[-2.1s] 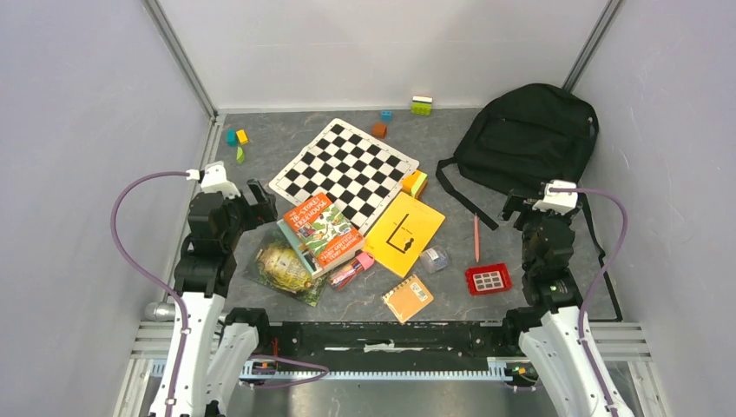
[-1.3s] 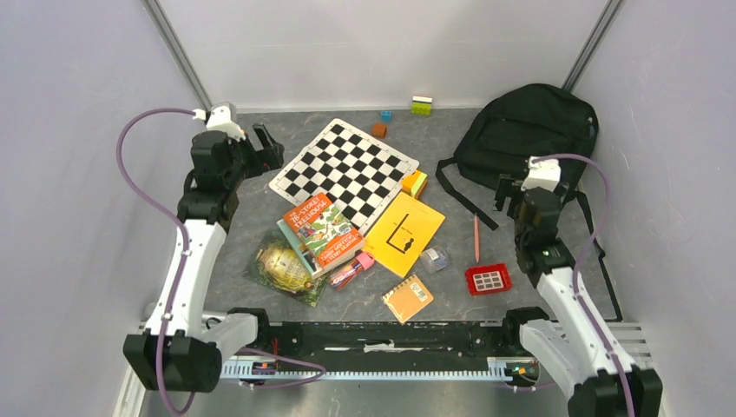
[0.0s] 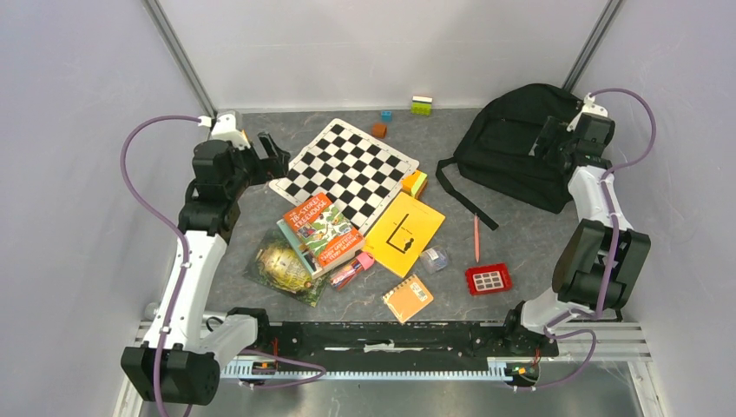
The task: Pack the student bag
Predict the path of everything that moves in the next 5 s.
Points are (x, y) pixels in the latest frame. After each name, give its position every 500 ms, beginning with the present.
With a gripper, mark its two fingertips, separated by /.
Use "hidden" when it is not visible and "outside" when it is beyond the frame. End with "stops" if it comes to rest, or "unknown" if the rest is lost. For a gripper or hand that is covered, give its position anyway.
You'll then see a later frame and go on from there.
black backpack: (528, 144) (526, 145) (516, 148) (489, 143) (436, 175) (394, 206) (401, 202) (406, 202) (407, 202) (407, 202) (401, 194)
pink pencil: (476, 238) (476, 238) (476, 238) (472, 250) (472, 259) stops
left gripper: (262, 134)/(289, 154) (277, 140)/(299, 161) (299, 147)/(315, 173) (283, 151)/(322, 177) (270, 161)/(323, 185) (273, 177)/(323, 202) (289, 191)/(328, 220) (293, 202)/(329, 233) (292, 214)/(326, 246) (288, 218)/(323, 250) (286, 205)/(321, 233)
right gripper: (531, 153)/(553, 167) (534, 159)/(555, 168) (545, 144)/(551, 149) (526, 124)/(529, 128) (465, 157)/(468, 161) (417, 205)/(426, 216) (437, 206)/(447, 228) (442, 182)/(447, 204) (438, 156)/(439, 177) (435, 159)/(436, 177) (427, 159)/(428, 166)

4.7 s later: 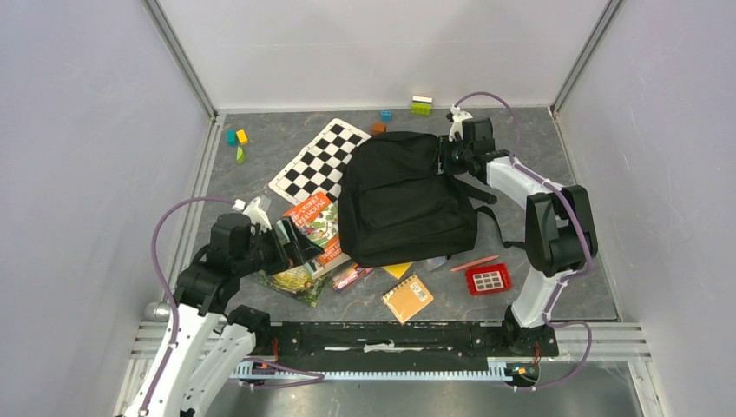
black backpack: (407, 200) (397, 190) (386, 179) (375, 183) (369, 192) (373, 191) (375, 193) (375, 197) (374, 198) (379, 200) (389, 204)
left gripper: (287, 218)/(323, 250) (285, 198)/(319, 223) (283, 178)/(315, 196) (284, 154)/(317, 175) (295, 145)/(326, 172) (299, 156)/(324, 173) (317, 162)/(352, 185) (332, 163)/(376, 192) (343, 172)/(366, 186) (353, 179)/(357, 182) (338, 182)/(341, 185)
right gripper: (439, 166)/(440, 173) (420, 156)/(421, 161) (400, 145)/(402, 150) (382, 155)/(385, 159) (371, 169)/(374, 173) (376, 167)/(378, 170) (374, 170)/(376, 173) (368, 174)/(371, 177) (371, 176)/(373, 179) (388, 181)/(390, 185) (397, 185)/(400, 190)

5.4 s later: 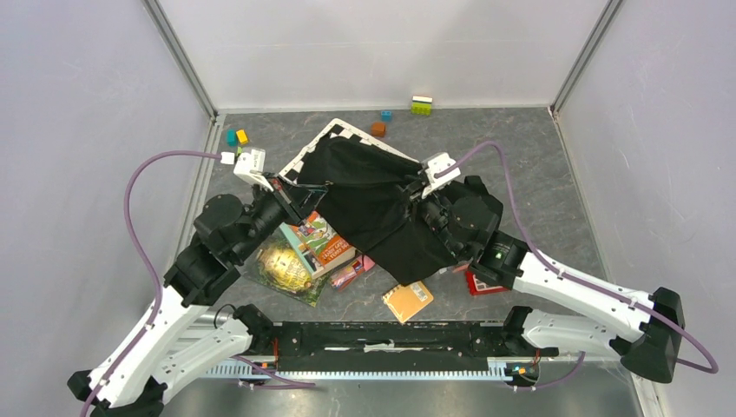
left gripper: (327, 184)/(329, 188) (326, 185)/(329, 189) (335, 190)/(338, 193) (331, 194)/(334, 197) (319, 200)/(321, 204) (307, 207)/(308, 211) (296, 215)/(313, 226) (297, 188)/(322, 205) (311, 162)/(328, 177) (325, 152)/(335, 163) (337, 144)/(342, 150)
right gripper: (401, 188)/(404, 192) (379, 191)/(394, 220) (350, 192)/(371, 215) (348, 182)/(358, 193) (374, 170)/(380, 179) (399, 158)/(402, 164) (410, 149)/(411, 155) (410, 148)/(411, 154) (406, 149)/(408, 155) (401, 149)/(402, 155) (397, 150)/(398, 156)

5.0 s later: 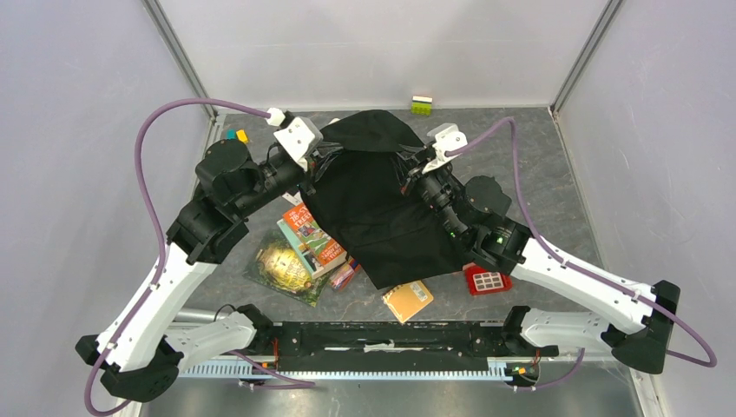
black backpack: (384, 198) (384, 199) (382, 199) (381, 199) (375, 203) (362, 184) (345, 173) (339, 176) (330, 182) (323, 185) (321, 185)
left gripper: (338, 144)/(342, 150) (331, 144)/(346, 155) (338, 154)/(350, 160) (338, 155)/(348, 161) (332, 147)/(335, 152) (322, 135)/(324, 140) (313, 146)/(315, 151) (297, 150)/(299, 155) (293, 153)/(294, 157) stops
right gripper: (397, 150)/(398, 155) (394, 151)/(396, 157) (391, 151)/(392, 157) (389, 150)/(390, 156) (386, 148)/(387, 154) (361, 124)/(362, 131) (354, 132)/(360, 157) (363, 169)/(348, 196) (343, 208)/(331, 235) (354, 205)/(346, 228) (347, 213)/(343, 235)

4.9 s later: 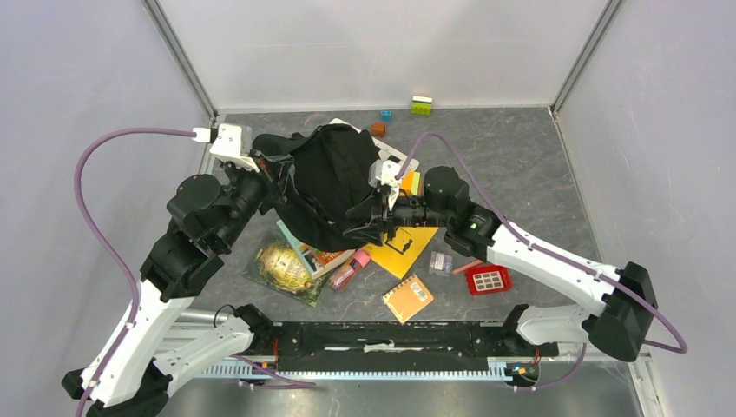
black backpack: (321, 185) (321, 185) (322, 186) (322, 187) (322, 188) (325, 190) (328, 189) (322, 193) (314, 199) (306, 205) (308, 205)
left gripper: (291, 158)/(292, 162) (291, 158)/(292, 162) (294, 160)/(295, 164) (294, 160)/(296, 165) (293, 160)/(294, 165) (286, 160)/(287, 164) (280, 158)/(281, 162) (273, 171)/(274, 176) (262, 193)/(264, 198) (252, 213)/(254, 218) (249, 215)/(251, 219)
right gripper: (347, 212)/(343, 234) (345, 223)/(344, 243) (346, 221)/(344, 240) (346, 226)/(345, 239) (348, 228)/(348, 232) (358, 214)/(359, 218) (371, 219)/(372, 224) (361, 216)/(367, 225) (341, 213)/(355, 229) (318, 216)/(341, 237) (285, 252)/(312, 268)

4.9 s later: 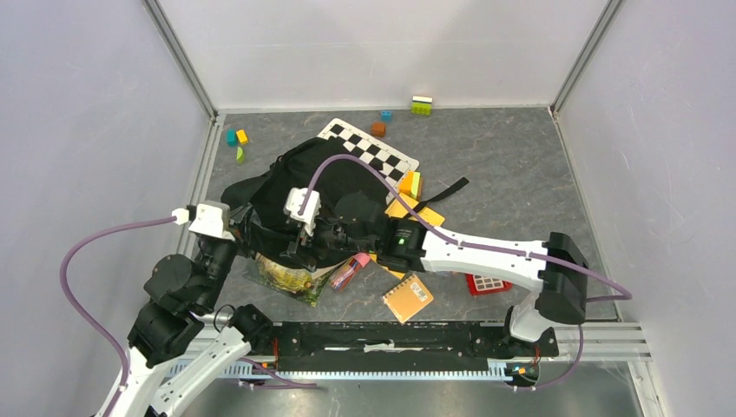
black backpack: (308, 205) (308, 206) (307, 207) (308, 207) (308, 207) (309, 205) (332, 204) (340, 201) (371, 182) (388, 174) (381, 190)
left gripper: (250, 214)/(252, 219) (248, 215)/(251, 220) (248, 215)/(251, 220) (248, 215)/(251, 220) (248, 215)/(251, 220) (245, 210)/(248, 215) (246, 215)/(249, 218) (252, 209)/(255, 213) (295, 169)/(298, 173) (315, 124)/(317, 129) (319, 143)/(321, 147)
right gripper: (283, 253)/(311, 268) (289, 238)/(314, 256) (289, 209)/(313, 227) (288, 210)/(305, 225) (286, 211)/(298, 223) (301, 209)/(306, 215) (383, 179)/(386, 184) (408, 175)/(411, 180) (431, 159)/(434, 164) (447, 161)/(450, 166) (443, 184)/(445, 189)

